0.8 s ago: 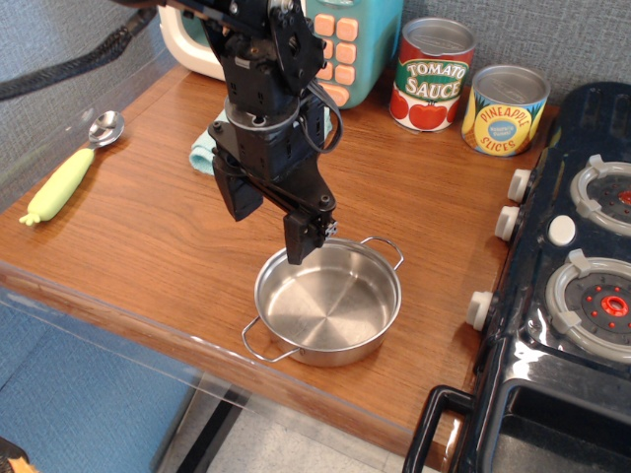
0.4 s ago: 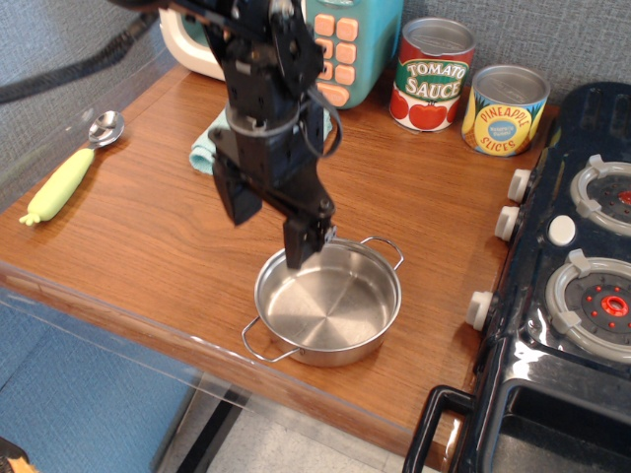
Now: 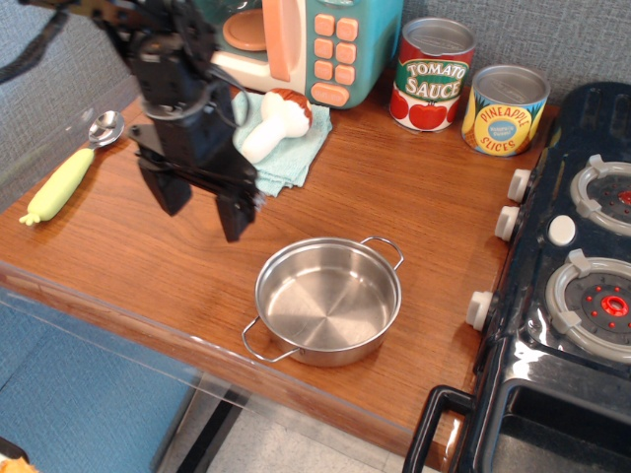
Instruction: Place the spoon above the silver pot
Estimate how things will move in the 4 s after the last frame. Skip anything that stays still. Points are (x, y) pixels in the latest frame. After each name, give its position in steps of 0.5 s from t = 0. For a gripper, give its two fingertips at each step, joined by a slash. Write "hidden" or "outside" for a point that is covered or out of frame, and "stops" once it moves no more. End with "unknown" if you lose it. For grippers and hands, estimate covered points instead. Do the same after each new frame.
spoon with yellow-green handle: (72, 169) (72, 169) (72, 169) (72, 169) (70, 169) (91, 160) (186, 147) (344, 146) (378, 168)
black robot gripper: (173, 214)/(233, 239) (78, 200)/(141, 220) (19, 199)/(82, 215) (11, 211)/(73, 225) (20, 218)/(62, 227) (47, 206)/(79, 215) (139, 187)/(169, 198) (291, 182)/(319, 196) (328, 201)/(359, 216)

